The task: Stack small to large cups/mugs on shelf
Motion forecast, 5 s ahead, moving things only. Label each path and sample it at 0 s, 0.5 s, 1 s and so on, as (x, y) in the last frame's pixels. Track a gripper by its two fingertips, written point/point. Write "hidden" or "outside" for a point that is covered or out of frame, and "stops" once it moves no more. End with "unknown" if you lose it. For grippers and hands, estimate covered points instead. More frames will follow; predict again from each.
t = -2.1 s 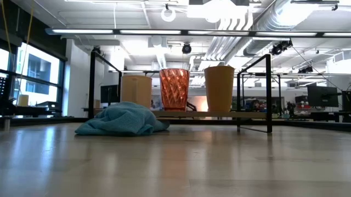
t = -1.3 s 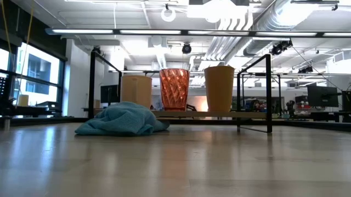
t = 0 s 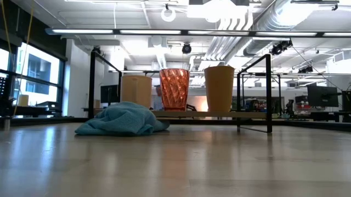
robot's left gripper: outside outside outside outside outside outside outside outside (64, 13)/(62, 12) (53, 19)/(52, 17) (68, 19)/(67, 18)

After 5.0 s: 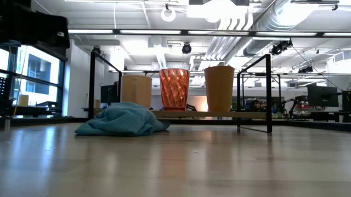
robot's left gripper: (68, 19)/(67, 18) (77, 5)/(77, 4) (85, 20)/(84, 20) (91, 33)/(90, 33) (85, 24)/(84, 24) (85, 35)/(85, 34) (85, 43)/(85, 43) (93, 35)/(93, 34) (90, 19)/(90, 18) (91, 28)/(91, 27) (90, 37)/(89, 36)

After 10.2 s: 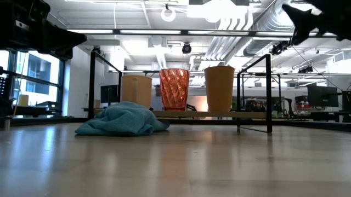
robot's right gripper: outside/(283, 4) (285, 25)/(275, 36) (288, 39)/(277, 47) (290, 38)/(279, 46) stops

